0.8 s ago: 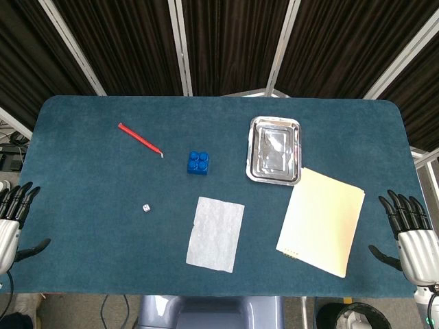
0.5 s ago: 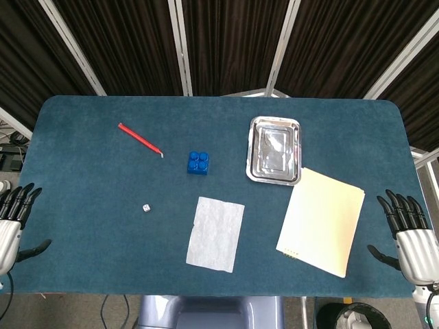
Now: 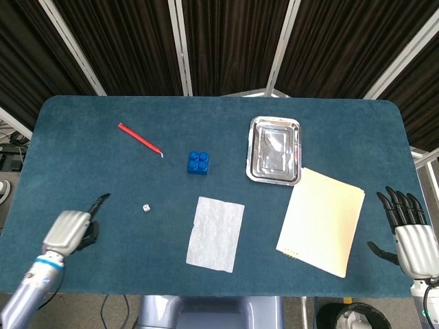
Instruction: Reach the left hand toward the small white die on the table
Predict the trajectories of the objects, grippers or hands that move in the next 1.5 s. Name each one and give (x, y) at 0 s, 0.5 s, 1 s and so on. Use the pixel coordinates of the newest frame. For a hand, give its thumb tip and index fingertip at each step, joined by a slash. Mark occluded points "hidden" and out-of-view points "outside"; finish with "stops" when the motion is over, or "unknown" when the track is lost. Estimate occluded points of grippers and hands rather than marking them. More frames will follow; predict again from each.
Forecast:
left robot hand: (96, 223)/(109, 195) (138, 228)/(150, 206) (135, 229)/(146, 207) (132, 231)/(143, 209)

